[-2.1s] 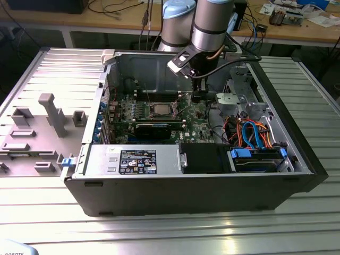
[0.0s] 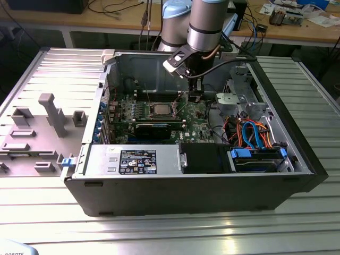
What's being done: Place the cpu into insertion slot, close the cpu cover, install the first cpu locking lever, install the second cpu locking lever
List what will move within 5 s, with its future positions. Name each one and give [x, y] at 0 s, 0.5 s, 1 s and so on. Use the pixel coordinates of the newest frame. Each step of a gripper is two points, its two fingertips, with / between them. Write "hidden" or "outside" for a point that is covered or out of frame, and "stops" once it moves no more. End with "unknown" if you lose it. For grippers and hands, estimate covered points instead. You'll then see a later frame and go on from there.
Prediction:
gripper: [192, 100]/[192, 100] [191, 100]/[191, 100] [189, 100]/[189, 100] [188, 100]/[188, 100] [187, 100]/[187, 100] stops

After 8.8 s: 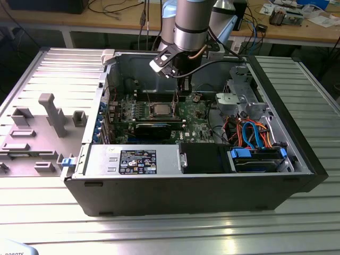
metal cpu socket cover: [175, 100] [175, 100] [175, 100] [174, 100] [174, 100] [174, 100] [169, 104] [163, 109] stops
gripper: [181, 100]/[181, 100] [181, 100]/[181, 100] [180, 100]/[180, 100] [180, 100]/[180, 100] [179, 100]/[179, 100] [178, 100]/[178, 100] [178, 100]/[178, 100] [178, 101]/[178, 100] [172, 102]/[172, 102] [168, 104]/[168, 103] [163, 106]/[163, 106]

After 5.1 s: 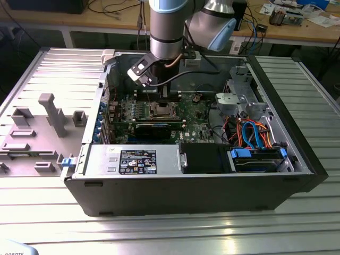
gripper: [162, 106]/[162, 106] [159, 107]/[159, 107] [156, 108]/[156, 108] [156, 110]/[156, 109] [156, 110]/[156, 110] [156, 109]/[156, 109] [156, 109]/[156, 108] [162, 109]/[162, 109] stops

